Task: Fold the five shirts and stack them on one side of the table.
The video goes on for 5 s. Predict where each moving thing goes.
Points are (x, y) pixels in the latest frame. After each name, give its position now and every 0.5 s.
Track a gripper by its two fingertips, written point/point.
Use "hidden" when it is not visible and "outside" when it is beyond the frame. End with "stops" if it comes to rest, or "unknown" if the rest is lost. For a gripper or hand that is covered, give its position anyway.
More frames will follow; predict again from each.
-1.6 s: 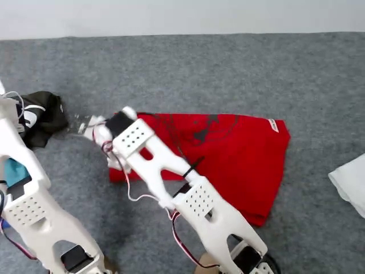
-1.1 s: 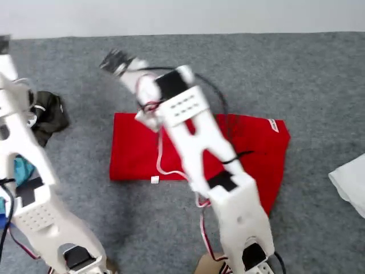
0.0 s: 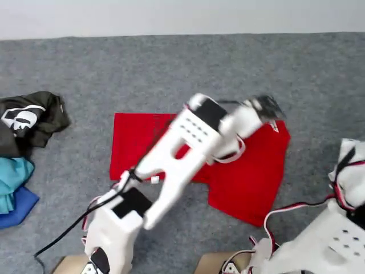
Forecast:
red shirt: (209, 157) (209, 157) (209, 157) (208, 156) (206, 154) (202, 149) stops
left gripper: (221, 150)/(231, 159) (226, 183)/(236, 177) (232, 215)/(241, 196) (237, 214)/(242, 203) (243, 195)/(247, 192) (245, 164)/(248, 162) (238, 151)/(241, 148) (231, 148)/(229, 137) (229, 149)/(225, 136) (228, 152)/(223, 137) (225, 147)/(220, 133)
right gripper: outside outside outside outside outside outside (345, 211)/(360, 217) (340, 217)/(356, 222) stops

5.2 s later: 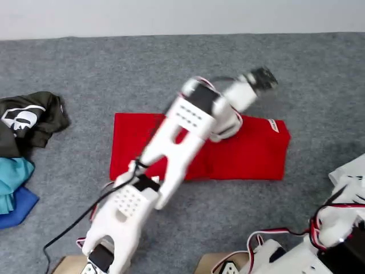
red shirt: (200, 147) (200, 147) (200, 147) (200, 147) (200, 147) (200, 147) (200, 148) (199, 148) (197, 147) (196, 147) (192, 148)
left gripper: (220, 134)/(216, 123) (136, 86)/(125, 84) (56, 124)/(44, 127) (38, 143)/(27, 145) (25, 158)/(14, 160) (28, 158)/(17, 160) stops
right gripper: (338, 217)/(354, 223) (302, 174)/(319, 177) (224, 143)/(242, 140) (171, 149)/(191, 145) (128, 155)/(150, 150) (125, 159)/(148, 153) (123, 161)/(146, 154) (125, 158)/(144, 153) (116, 159)/(138, 153) (114, 165)/(132, 157) (120, 159)/(131, 154)

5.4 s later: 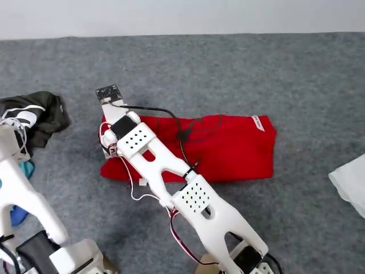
red shirt: (189, 148) (198, 147) (211, 146) (224, 146) (232, 147) (235, 147) (238, 147) (239, 147) stops
left gripper: (30, 157)/(20, 159) (31, 155)/(21, 158) (42, 143)/(31, 146) (51, 137)/(40, 140) stops
right gripper: (125, 154)/(130, 152) (139, 138)/(143, 136) (173, 128)/(177, 127) (223, 126)/(227, 126) (245, 132)/(250, 132) (255, 135)/(260, 136) (261, 137)/(265, 138) (263, 138)/(273, 140) (242, 123)/(260, 124) (233, 143)/(252, 144) (259, 120)/(278, 123)

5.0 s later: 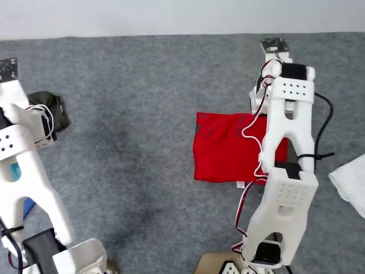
left gripper: (52, 136)/(42, 139) (53, 137)/(43, 140) (54, 140)/(44, 142) (55, 143)/(45, 145) (55, 145)/(45, 147) (55, 145)/(45, 147) stops
right gripper: (259, 120)/(278, 123) (264, 124)/(281, 127) (262, 125)/(278, 128) (234, 126)/(248, 125) (212, 132)/(224, 130) (233, 132)/(244, 132) (253, 132)/(264, 134) (246, 133)/(256, 134) (224, 136)/(235, 135) (221, 150)/(232, 148) (218, 163)/(229, 160)

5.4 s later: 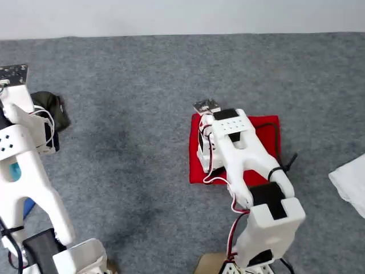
red shirt: (235, 150) (235, 150) (235, 150) (235, 150) (235, 150) (239, 150) (252, 148) (262, 143) (267, 137) (269, 135) (269, 134)
left gripper: (56, 148)/(46, 150) (67, 144)/(57, 146) (75, 143)/(65, 145) stops
right gripper: (216, 174)/(226, 170) (233, 157)/(249, 157) (242, 149)/(264, 154) (240, 154)/(263, 159) (239, 156)/(261, 159) (248, 154)/(268, 156) (274, 151)/(289, 147) (287, 140)/(302, 138) (286, 125)/(305, 130) (278, 126)/(297, 133) (269, 131)/(288, 140)

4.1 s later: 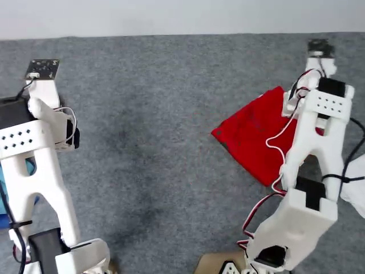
red shirt: (268, 135) (269, 135) (269, 134) (270, 134) (278, 132) (298, 131) (328, 137) (356, 154) (358, 173) (358, 180) (358, 180)
right gripper: (286, 122)/(305, 128) (276, 127)/(295, 134) (267, 132)/(286, 141) (257, 138)/(276, 147) (270, 135)/(280, 141) (294, 129)/(300, 132) (331, 129)/(334, 133) (364, 137)/(364, 140) outside outside outside

